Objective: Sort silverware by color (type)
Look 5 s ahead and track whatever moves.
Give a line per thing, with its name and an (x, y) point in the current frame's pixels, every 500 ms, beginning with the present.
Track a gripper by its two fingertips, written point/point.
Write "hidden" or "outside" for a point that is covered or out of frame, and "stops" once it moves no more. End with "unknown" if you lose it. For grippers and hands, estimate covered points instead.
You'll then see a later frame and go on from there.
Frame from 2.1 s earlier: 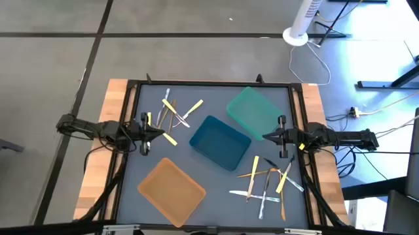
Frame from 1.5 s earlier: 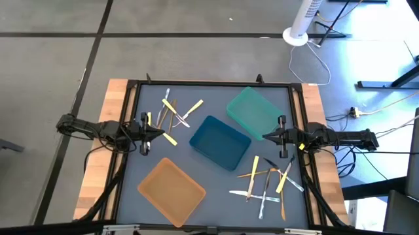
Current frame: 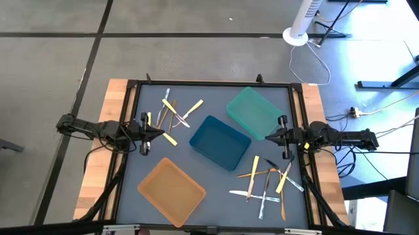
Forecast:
robot's right gripper: (265, 137)/(265, 137) (266, 139)/(265, 129) (274, 137)/(272, 124) (266, 138)/(264, 125) (260, 146)/(256, 133) (257, 160)/(251, 149) (259, 169)/(252, 157) (260, 171)/(252, 161) (260, 170)/(252, 161) stops

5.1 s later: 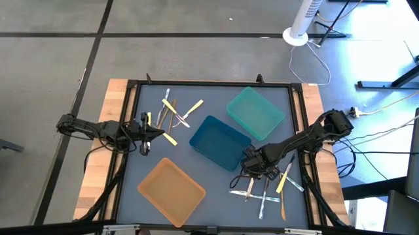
yellow-handled knife: (252, 178) (251, 177) (249, 176) (246, 176) (244, 174) (245, 155) (251, 124) (251, 113) (251, 113) (250, 112) (256, 117)
robot's left gripper: (165, 132)/(165, 132) (165, 132)/(165, 132) (165, 132)/(165, 132) (163, 129)/(163, 129) (162, 126)/(162, 126) (161, 122)/(161, 126) (159, 120)/(160, 124) (157, 114)/(158, 117) (152, 103)/(153, 106) stops
robot's right gripper: (260, 168)/(253, 161) (258, 166)/(255, 163) (257, 166)/(256, 164) (259, 163)/(257, 162) (256, 162)/(255, 160) (259, 145)/(258, 142) (268, 123)/(268, 121) (264, 115)/(264, 113) (264, 116)/(265, 115) stops

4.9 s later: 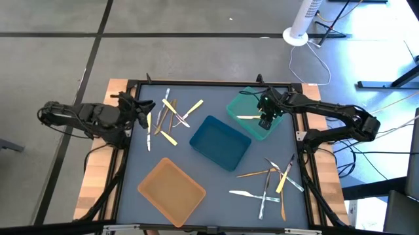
robot's left gripper: (154, 102)/(156, 104) (150, 113)/(153, 114) (146, 108)/(150, 108) (142, 104)/(146, 104) (148, 111)/(151, 112) (147, 117)/(150, 117) (145, 116)/(149, 115) (146, 116)/(150, 116) (145, 114)/(151, 114) (146, 116)/(152, 116) (146, 118)/(152, 118)

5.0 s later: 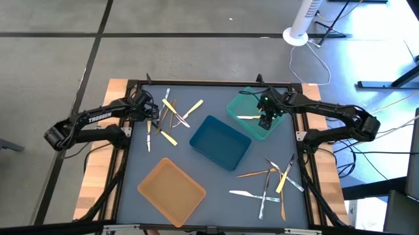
yellow-handled knife: (149, 131) (150, 128) (151, 126) (155, 121) (167, 107) (177, 110) (182, 114) (185, 117) (192, 118) (196, 117) (197, 116)
robot's left gripper: (146, 118)/(152, 118) (146, 118)/(150, 118) (147, 118)/(150, 118) (156, 104)/(158, 104) (176, 91)/(178, 92) (190, 99)/(192, 102) (198, 109)/(200, 112) (201, 110)/(202, 113) (209, 110)/(210, 113) stops
robot's right gripper: (260, 118)/(264, 111) (260, 118)/(264, 111) (260, 118)/(264, 111) (260, 119)/(263, 112) (251, 111)/(255, 106) (235, 100)/(238, 99) (226, 103)/(228, 102) (215, 106)/(218, 105) (206, 109)/(209, 108) (210, 116)/(214, 114) (208, 113)/(212, 111)

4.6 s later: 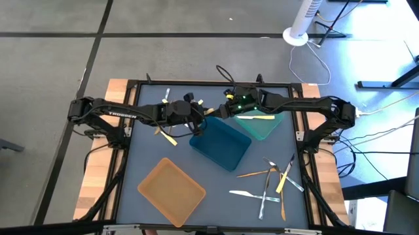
yellow-handled knife: (196, 117) (197, 116) (198, 116) (198, 115) (199, 115) (201, 114) (204, 112) (211, 108) (241, 96) (255, 103) (255, 107)
robot's right gripper: (210, 115)/(213, 114) (208, 113)/(212, 111) (209, 113)/(212, 112) (210, 112)/(210, 112) (210, 112)/(210, 112) (210, 112)/(210, 111) (215, 108)/(215, 108) (225, 103)/(225, 103) (253, 92)/(253, 92) (269, 103)/(269, 103) (262, 111)/(262, 111)

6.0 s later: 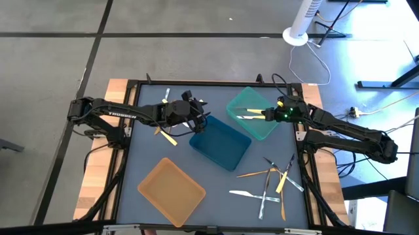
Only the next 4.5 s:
yellow-handled knife: (251, 110) (251, 111) (251, 117) (251, 121) stops
robot's left gripper: (208, 104)/(211, 112) (208, 105)/(211, 113) (208, 105)/(211, 113) (208, 105)/(211, 113) (207, 103)/(211, 111) (202, 95)/(207, 101) (185, 95)/(191, 99) (173, 97)/(180, 98) (167, 108)/(174, 107) (170, 110)/(176, 107)

